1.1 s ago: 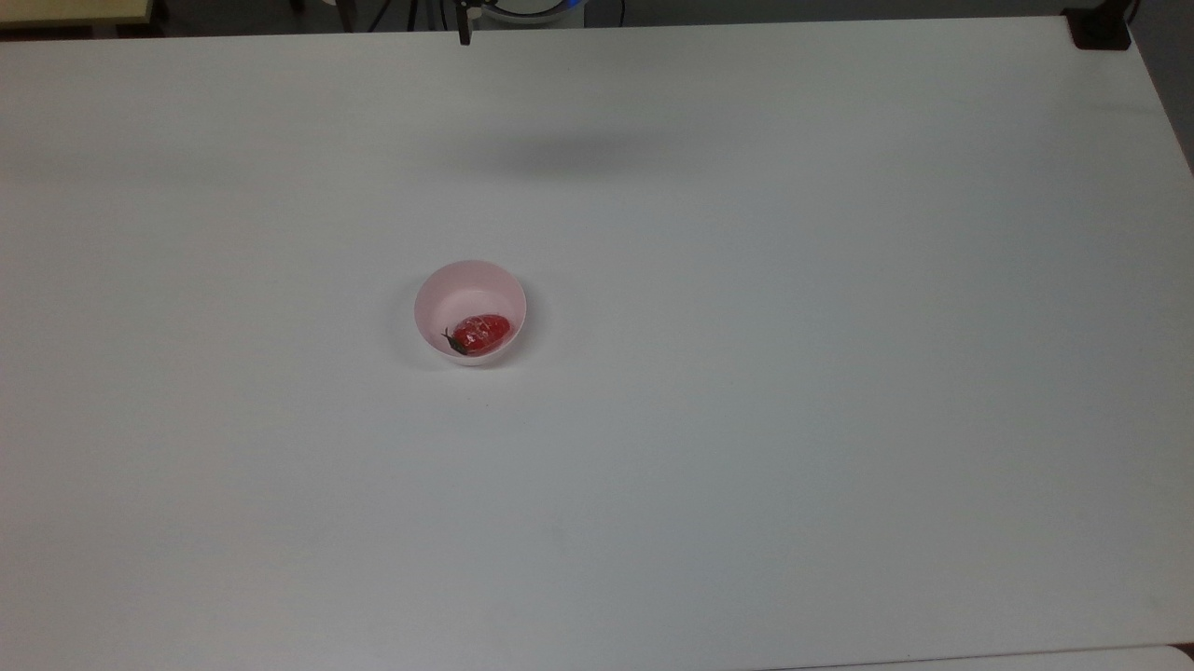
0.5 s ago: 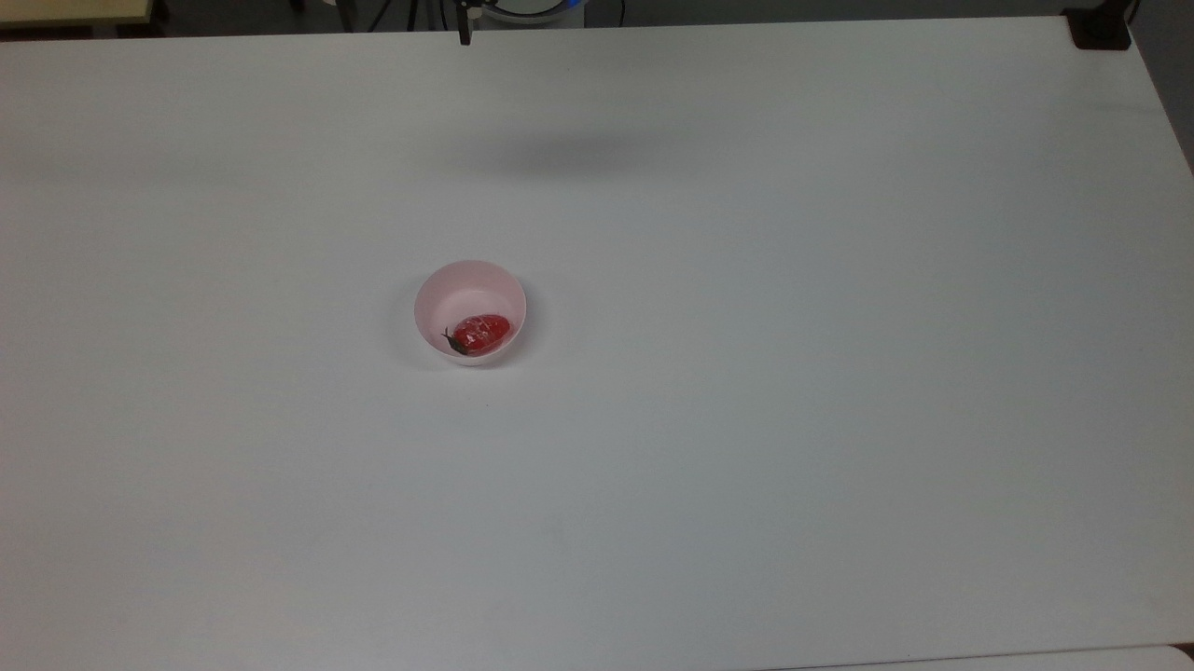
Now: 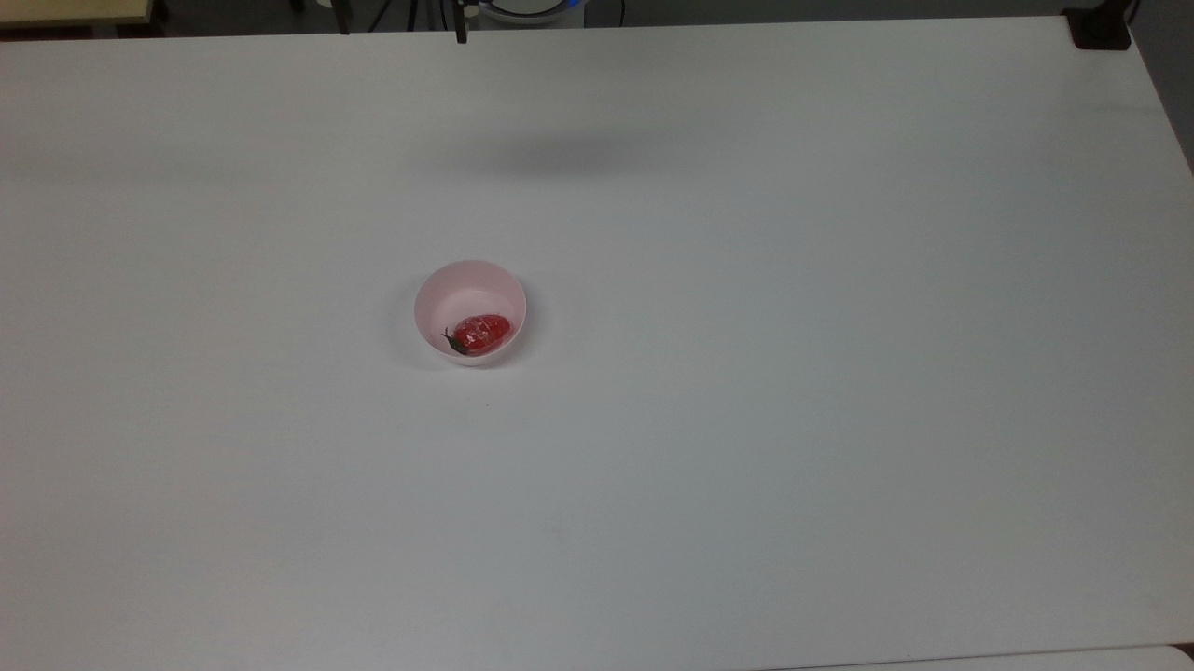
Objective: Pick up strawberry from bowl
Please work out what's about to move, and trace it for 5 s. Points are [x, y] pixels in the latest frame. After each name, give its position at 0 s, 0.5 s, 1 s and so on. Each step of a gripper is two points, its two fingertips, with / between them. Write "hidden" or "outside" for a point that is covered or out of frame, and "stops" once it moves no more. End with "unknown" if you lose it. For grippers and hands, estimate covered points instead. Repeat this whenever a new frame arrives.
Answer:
red strawberry: [478, 335] [478, 335] [478, 335] [478, 335] [476, 335] [471, 334] [465, 335] [461, 331] [450, 316] [384, 231] [281, 197]
black two-finger gripper: [345, 34]/[461, 41] [315, 80]/[427, 82] [362, 192]/[442, 228] [413, 262]/[470, 291] [444, 299]/[497, 325] [449, 317]/[495, 342] [454, 324]/[486, 341] [450, 319]/[483, 336] [440, 303]/[474, 321] [369, 218]/[405, 230] [265, 186]/[302, 192]

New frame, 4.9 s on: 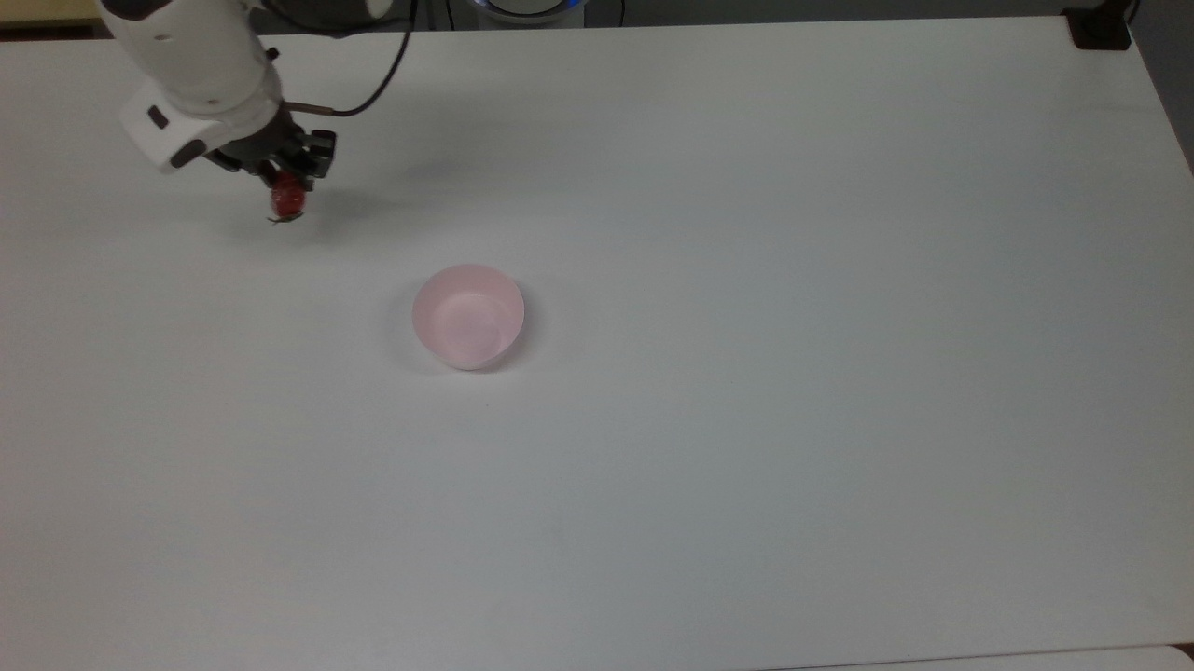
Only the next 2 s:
red strawberry: [287, 196] [246, 206] stops
black two-finger gripper: [271, 185]/[308, 190] [231, 195]/[268, 201] [193, 153]/[270, 164] outside outside

